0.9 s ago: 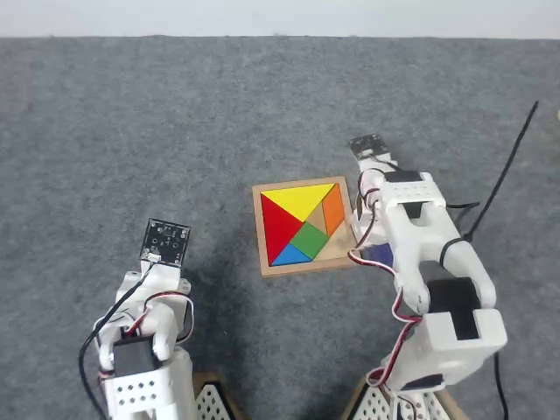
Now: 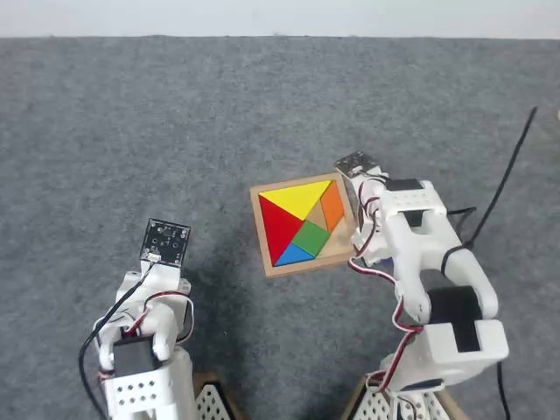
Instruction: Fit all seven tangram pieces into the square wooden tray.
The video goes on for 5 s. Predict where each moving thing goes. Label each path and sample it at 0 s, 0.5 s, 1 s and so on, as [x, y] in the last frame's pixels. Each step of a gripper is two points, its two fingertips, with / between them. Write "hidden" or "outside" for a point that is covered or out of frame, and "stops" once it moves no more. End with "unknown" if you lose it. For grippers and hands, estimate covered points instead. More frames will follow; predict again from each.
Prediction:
purple triangle piece: [379, 252] hidden hidden hidden [333, 235] hidden hidden hidden hidden hidden [327, 228]
square wooden tray with tangram pieces: [304, 224] [304, 223] [303, 223] [302, 222] [302, 222] [298, 220] stops
right gripper: [369, 255]/[389, 242] [362, 251]/[375, 235] [354, 247]/[361, 227] [347, 243]/[346, 222] [341, 243]/[329, 226] [338, 240]/[324, 224] [333, 235]/[320, 220] [322, 223]/[318, 207] [308, 233]/[312, 219] [309, 233]/[315, 221] [321, 225]/[328, 219]

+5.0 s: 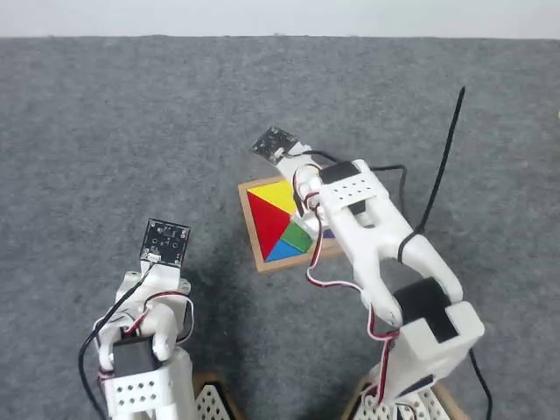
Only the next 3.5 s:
right gripper: [321, 225]/[328, 219] [328, 226]/[335, 221] [335, 229]/[342, 223] [339, 234]/[346, 229] [336, 232]/[343, 227] [366, 248]/[374, 244] [386, 277]/[394, 275] [386, 283]/[394, 280]

